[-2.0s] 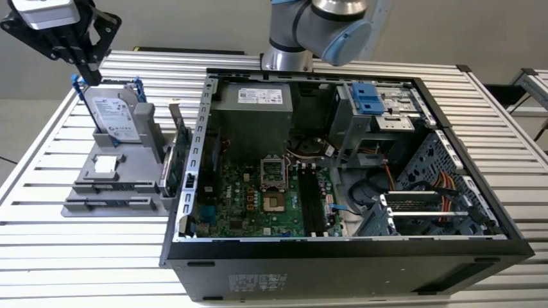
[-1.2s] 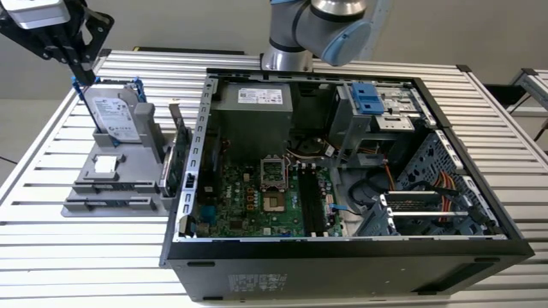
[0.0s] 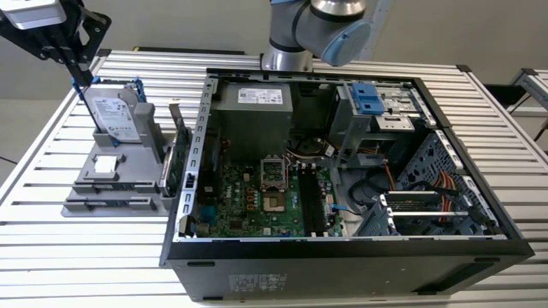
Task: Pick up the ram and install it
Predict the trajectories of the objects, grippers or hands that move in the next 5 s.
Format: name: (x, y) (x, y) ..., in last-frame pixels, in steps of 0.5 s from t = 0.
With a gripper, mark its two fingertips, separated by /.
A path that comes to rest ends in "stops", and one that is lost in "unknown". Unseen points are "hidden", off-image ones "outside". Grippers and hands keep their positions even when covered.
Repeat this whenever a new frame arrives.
gripper: (86, 82)/(86, 82) (85, 84)/(85, 84) (83, 87)/(83, 87) (81, 90)/(81, 90) (79, 93)/(79, 93) (77, 97)/(77, 97) (75, 100)/(75, 100) (73, 104)/(73, 104) (70, 107)/(70, 107) (68, 111)/(68, 111) (66, 115)/(66, 115)

